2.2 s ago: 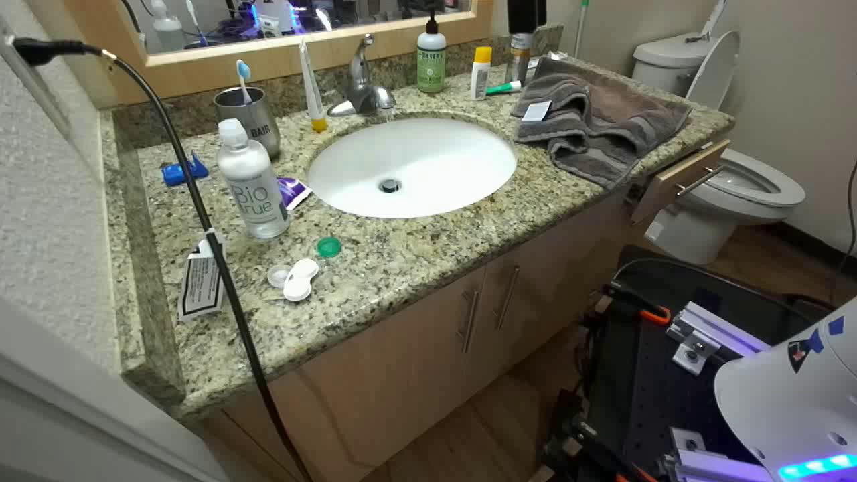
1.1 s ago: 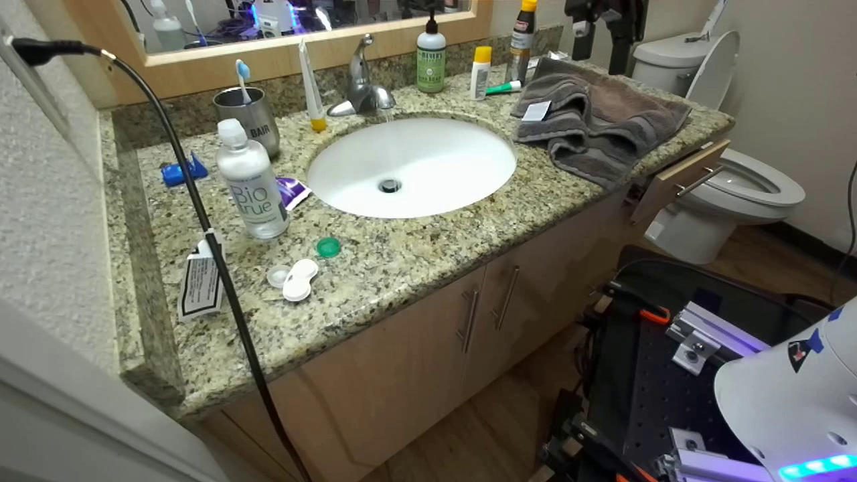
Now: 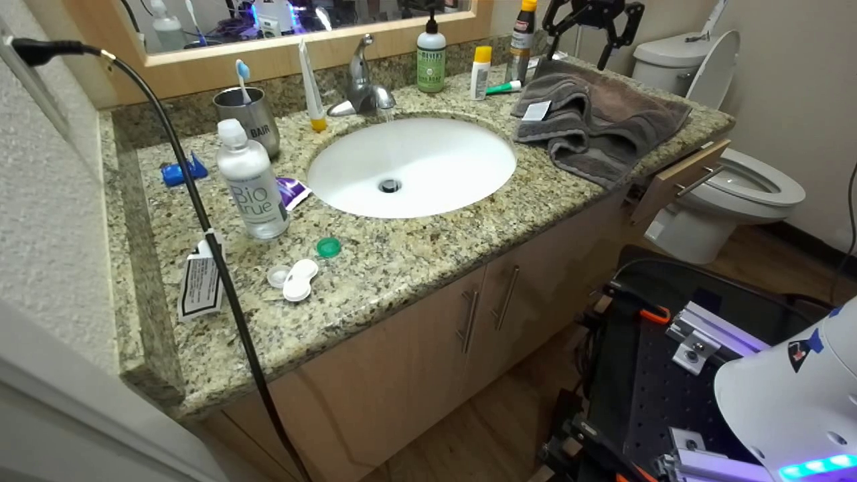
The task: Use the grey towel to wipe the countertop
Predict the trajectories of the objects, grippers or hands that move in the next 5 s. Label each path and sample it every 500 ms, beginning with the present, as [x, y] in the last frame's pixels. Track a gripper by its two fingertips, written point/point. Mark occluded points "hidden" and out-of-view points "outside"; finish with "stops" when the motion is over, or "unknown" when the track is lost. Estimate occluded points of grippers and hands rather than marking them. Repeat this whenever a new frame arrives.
grey towel: [597, 118] [597, 118] [597, 118] [597, 119] [597, 120] [597, 122] [593, 128] [590, 135] [588, 141] [587, 147] [587, 149]
gripper: [598, 68]/[552, 60] [599, 66]/[553, 57] [586, 95]/[544, 87] [590, 105]/[549, 97] [592, 108]/[551, 100] [578, 111]/[553, 105] [555, 120]/[552, 119] [552, 138]/[549, 138] [555, 138]/[553, 137] [571, 111]/[569, 110] [589, 113]/[587, 113]

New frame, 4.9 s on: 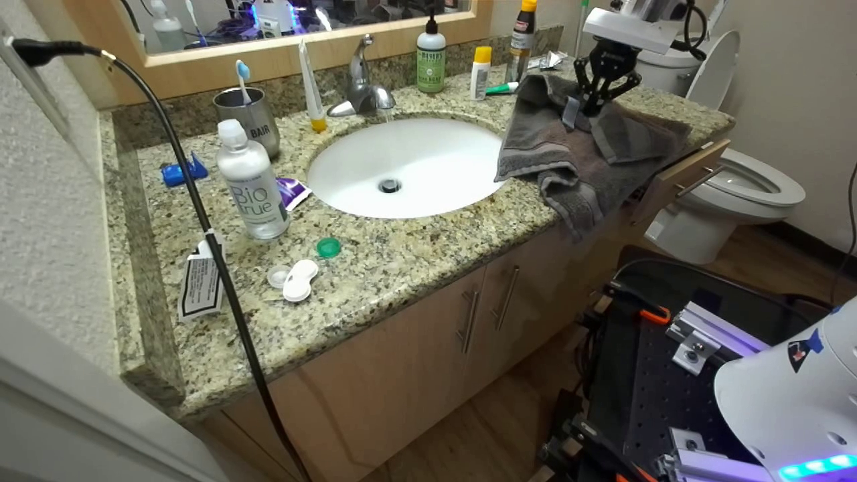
grey towel: [587, 149] [586, 150] [583, 152] [583, 153] [583, 153] [583, 153] [583, 155] [581, 156] [586, 156] [600, 152] [618, 147]
small green tube: [502, 88] [502, 88] [502, 88] [502, 88] [502, 88] [502, 88] [502, 88] [502, 88] [496, 89] [480, 89] [469, 90]
gripper: [590, 113]/[587, 112] [561, 127]/[559, 127] [541, 131]/[539, 131] [534, 125]/[521, 121] [565, 114]/[529, 105] [569, 118]/[530, 110] [548, 133]/[532, 129] [541, 134]/[536, 132] [527, 141]/[523, 139] [531, 144]/[526, 143] [594, 133]/[590, 131]

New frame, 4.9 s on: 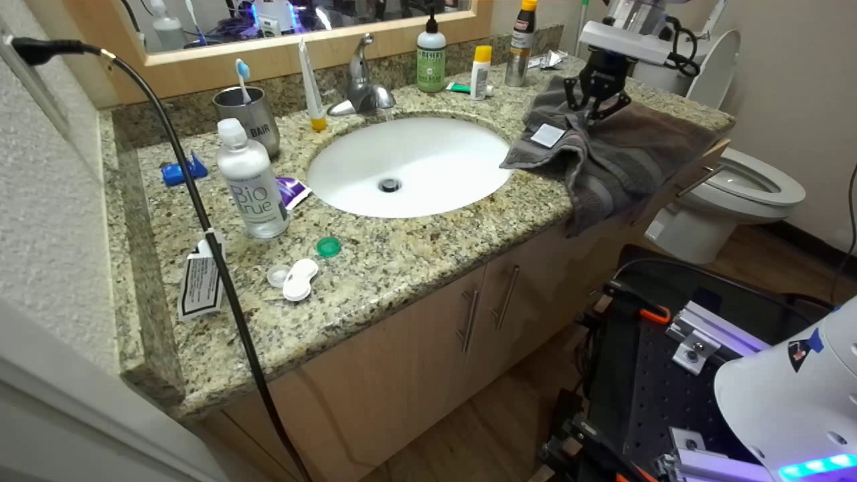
grey towel: [611, 149] [632, 144] [576, 147] [562, 164] [580, 158] [624, 139] [646, 126] [620, 136] [580, 156] [563, 161] [576, 155]
gripper: [579, 136]/[575, 135] [610, 121]/[606, 119] [544, 105]/[540, 103] [527, 118]/[523, 115] [556, 131]/[552, 129] [597, 121]/[594, 119] [638, 82]/[635, 80] [587, 109]/[583, 108] [541, 120]/[536, 118] [524, 118]/[520, 115] [559, 131]/[555, 129]

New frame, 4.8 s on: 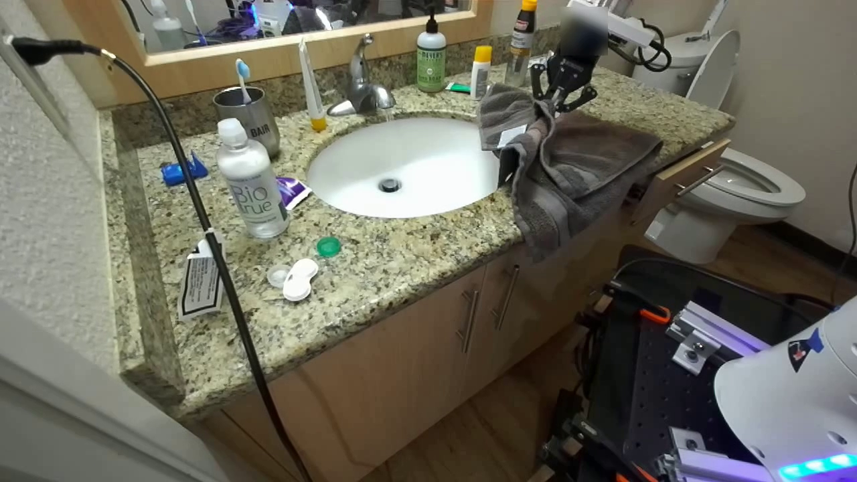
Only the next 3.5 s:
grey towel: [565, 161] [592, 146] [618, 131] [643, 118] [648, 116] stops
gripper: [542, 130]/[538, 129] [583, 119]/[579, 118] [612, 105]/[608, 103] [626, 103]/[622, 101] [640, 101]/[637, 100] [642, 101]/[639, 99] [644, 100]/[641, 98] [643, 101]/[628, 93]

